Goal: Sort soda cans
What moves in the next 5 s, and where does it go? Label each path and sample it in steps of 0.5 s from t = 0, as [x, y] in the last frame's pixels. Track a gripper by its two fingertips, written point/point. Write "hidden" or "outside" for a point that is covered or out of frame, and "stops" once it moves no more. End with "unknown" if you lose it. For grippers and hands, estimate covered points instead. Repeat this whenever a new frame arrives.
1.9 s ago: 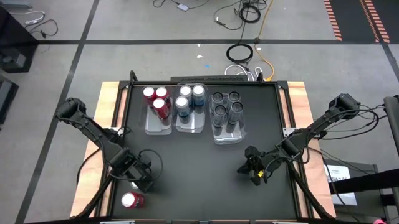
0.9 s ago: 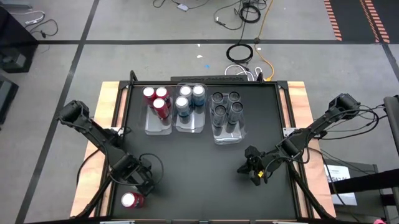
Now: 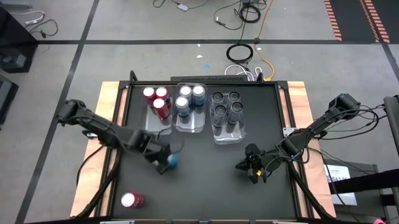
blue and silver can: [167, 162] [188, 118] [191, 116] [194, 114] [196, 112] [197, 111] [197, 109] stops
robot's left gripper: [158, 158]/[166, 168] [180, 117]/[185, 127] [189, 99]/[191, 110] [192, 103]/[193, 114] [192, 103]/[193, 113] [190, 99]/[192, 113] [190, 94]/[195, 108] [189, 93]/[198, 108] [151, 147]/[162, 154] [134, 169]/[147, 176] [132, 177]/[144, 186]
robot's right gripper: [236, 167]/[236, 167] [234, 160]/[234, 160] [233, 158]/[233, 158] [233, 158]/[233, 158] [233, 157]/[233, 157] [233, 157]/[233, 157] [233, 158]/[233, 158] [234, 162]/[234, 162] stops

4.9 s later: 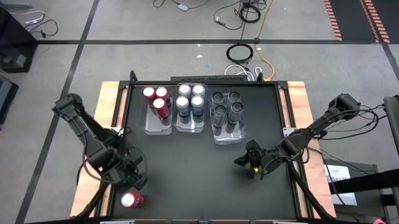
red soda can: [133, 200] [133, 200] [133, 200] [131, 199] [131, 197] [132, 180] [144, 138] [149, 115] [151, 112] stops
robot's left gripper: [133, 174]/[145, 183] [126, 189]/[139, 199] [125, 194]/[137, 204] [126, 193]/[138, 203] [127, 192]/[136, 201] [128, 179]/[138, 186] [140, 133]/[150, 136] [144, 109]/[154, 116] [147, 106]/[155, 114] [150, 103]/[158, 112] [152, 102]/[160, 111]
robot's right gripper: [234, 162]/[234, 162] [233, 162]/[233, 162] [229, 166]/[229, 166] [227, 167]/[227, 167] [227, 167]/[227, 167] [227, 167]/[227, 167] [227, 167]/[227, 167] [224, 160]/[224, 160] [223, 157]/[223, 157] stops

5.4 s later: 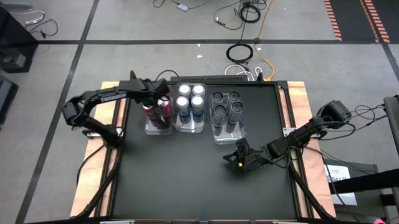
clear plastic bin: [227, 120] [227, 120] [227, 120] [227, 120] [227, 119] [226, 115] [226, 111] [226, 111] [226, 111] [223, 110] [222, 109]
dark gray can: [219, 116] [219, 116] [219, 116] [219, 116] [219, 115] [218, 111] [218, 107] [218, 107] [218, 107] [216, 105] [214, 104]
dark gray can: [235, 113] [235, 113] [235, 113] [235, 113] [235, 112] [234, 108] [234, 103] stops
dark gray can: [217, 103] [217, 103] [217, 103] [217, 103] [217, 103] [216, 99] [216, 95] [216, 95] [216, 95] [215, 93] [215, 91]
dark gray can: [233, 103] [233, 103] [233, 103] [233, 103] [232, 102] [232, 98] [231, 94] stops
robot's left gripper: [148, 99]/[157, 110] [144, 88]/[156, 97] [154, 104]/[157, 116] [171, 131]/[171, 145] [173, 132]/[174, 147] stops
robot's right gripper: [223, 157]/[223, 157] [223, 157]/[223, 157] [226, 163]/[226, 163] [231, 172]/[231, 172] [226, 172]/[226, 172] [224, 146]/[224, 146] [218, 151]/[218, 151] [240, 145]/[240, 145] [248, 134]/[248, 134] [235, 137]/[235, 137] [228, 137]/[228, 137]

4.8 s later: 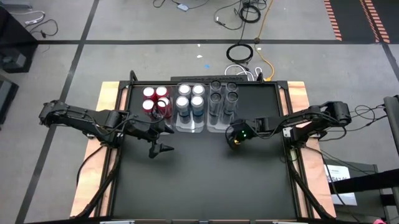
robot's left gripper: [175, 133]/[174, 149] [175, 134]/[174, 150] [168, 124]/[166, 142] [161, 127]/[159, 144] [157, 130]/[154, 147] stops
robot's right gripper: [229, 137]/[229, 137] [229, 140]/[229, 140] [235, 143]/[235, 143] [236, 143]/[236, 143] [237, 144]/[237, 144] [241, 145]/[241, 145] [234, 135]/[234, 135] [242, 136]/[242, 136] [250, 135]/[250, 135] stops

